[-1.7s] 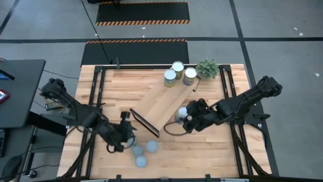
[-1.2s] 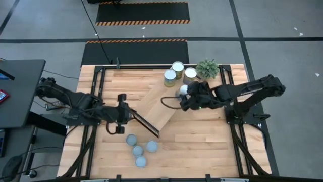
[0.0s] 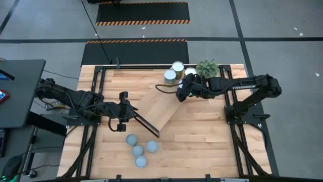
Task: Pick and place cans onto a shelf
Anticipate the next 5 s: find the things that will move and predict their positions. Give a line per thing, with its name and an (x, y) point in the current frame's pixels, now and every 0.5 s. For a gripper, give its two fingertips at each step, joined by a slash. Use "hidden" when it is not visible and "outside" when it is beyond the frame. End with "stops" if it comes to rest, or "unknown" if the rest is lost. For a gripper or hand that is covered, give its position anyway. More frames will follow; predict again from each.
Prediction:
robot's left gripper: (138, 110)/(138, 116) (138, 111)/(138, 116) (138, 113)/(138, 119) (133, 116)/(133, 122) (123, 121)/(122, 127) (117, 131)/(116, 136) (116, 142)/(114, 147) (118, 140)/(117, 149) (124, 134)/(125, 147) (131, 135)/(131, 147) (132, 136)/(133, 146)
robot's right gripper: (177, 89)/(188, 82) (178, 89)/(188, 81) (178, 91)/(188, 82) (182, 89)/(191, 80) (182, 95)/(191, 84) (176, 114)/(180, 102) (163, 135)/(165, 123) (158, 142)/(160, 129) (159, 145)/(161, 132) stops

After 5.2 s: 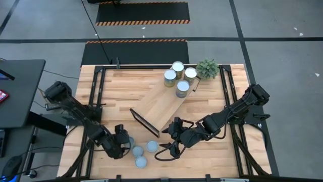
can with green label: (130, 142) (130, 140) (133, 135) (144, 113) (152, 99) (154, 93) (154, 92) (155, 92) (159, 93) (164, 97) (166, 99)
robot's left gripper: (129, 138)/(130, 148) (124, 143)/(121, 152) (133, 133)/(131, 140) (144, 109)/(144, 118) (150, 95)/(153, 103) (153, 89)/(155, 97) (152, 88)/(155, 96) (152, 88)/(155, 96) (158, 87)/(161, 95) (162, 93)/(164, 101) (165, 93)/(167, 102)
robot's right gripper: (160, 145)/(162, 132) (160, 144)/(163, 131) (169, 127)/(173, 115) (178, 119)/(183, 108) (177, 111)/(183, 101) (174, 103)/(180, 94) (175, 99)/(180, 90) (186, 99)/(192, 91) (191, 95)/(197, 87) stops

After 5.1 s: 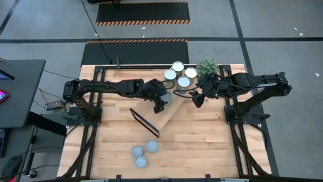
can with green label: (166, 99) (167, 99) (167, 98) (170, 98) (173, 97) (175, 96) stops
robot's left gripper: (165, 93)/(167, 102) (164, 91)/(168, 103) (158, 92)/(160, 106) (159, 86)/(163, 99) (163, 85)/(167, 99) (158, 96)/(159, 110) (144, 128)/(139, 142) (133, 146)/(127, 162) (136, 165)/(134, 181) (143, 155)/(146, 169) (144, 149)/(146, 161)
robot's right gripper: (189, 93)/(196, 85) (188, 93)/(195, 85) (188, 93)/(195, 85) (187, 92)/(193, 85) (186, 93)/(193, 85) (186, 93)/(192, 85) (186, 95)/(192, 87) (179, 107)/(184, 99) (178, 129)/(180, 118) (178, 149)/(180, 137) (167, 165)/(168, 153)

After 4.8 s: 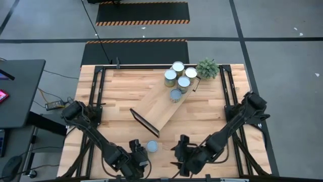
can with yellow-green label: (152, 147) (152, 147) (154, 147) (155, 147) (156, 147) (157, 148) (158, 148) (158, 148) (163, 148) (171, 144) (180, 127)
robot's left gripper: (145, 151)/(147, 164) (144, 146)/(145, 156) (149, 149)/(150, 157) (152, 152)/(152, 160) (147, 151)/(147, 158) (150, 148)/(150, 154) (155, 149)/(155, 156) (155, 149)/(155, 156) (154, 148)/(154, 155) (152, 147)/(152, 154) (149, 135)/(148, 143)
robot's right gripper: (171, 163)/(172, 150) (160, 162)/(162, 150) (157, 156)/(160, 144) (157, 156)/(160, 143) (160, 156)/(163, 144) (158, 154)/(162, 142) (156, 156)/(160, 142) (156, 154)/(159, 144) (159, 154)/(162, 144) (166, 150)/(168, 139) (174, 132)/(178, 122)

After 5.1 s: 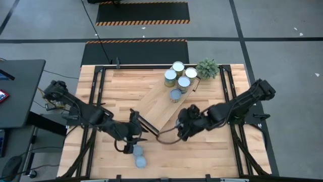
can with yellow-green label: (182, 123) (185, 99) (170, 93) (163, 90) stops
robot's left gripper: (148, 132)/(147, 140) (150, 117)/(150, 125) (152, 110)/(152, 118) (151, 111)/(151, 118) (149, 110)/(149, 117) (148, 110)/(148, 117) (147, 110)/(147, 117) (148, 110)/(147, 117) (147, 110)/(147, 117) (149, 98)/(150, 105) (146, 118)/(145, 125)
robot's right gripper: (175, 127)/(180, 118) (179, 105)/(185, 96) (173, 97)/(179, 88) (166, 97)/(171, 88) (165, 96)/(170, 87) (169, 98)/(174, 90) (168, 98)/(173, 90) (167, 97)/(173, 87) (170, 102)/(172, 90) (173, 95)/(175, 83) (168, 99)/(171, 86)

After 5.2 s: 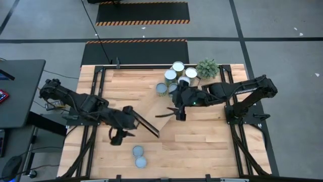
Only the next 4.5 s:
can with silver lid: (141, 162) (141, 162) (141, 162) (141, 162) (141, 162) (142, 161) (144, 161) (145, 160) (148, 159) (151, 159)
robot's left gripper: (137, 128)/(135, 135) (125, 146)/(122, 153) (122, 160)/(116, 174) (124, 168)/outside (126, 167)/(124, 180) (135, 166)/(134, 177) (142, 167)/(142, 177) (142, 166)/(143, 175) (141, 165)/(141, 175) (136, 158)/(136, 168)
robot's right gripper: (167, 108)/(169, 94) (163, 129)/(165, 114) (157, 149)/(158, 135) (148, 164)/(148, 148) (150, 176)/(149, 160) (149, 171)/(149, 156) (148, 168)/(149, 153) (145, 166)/(146, 153) (147, 164)/(148, 153) (153, 166)/(153, 154)

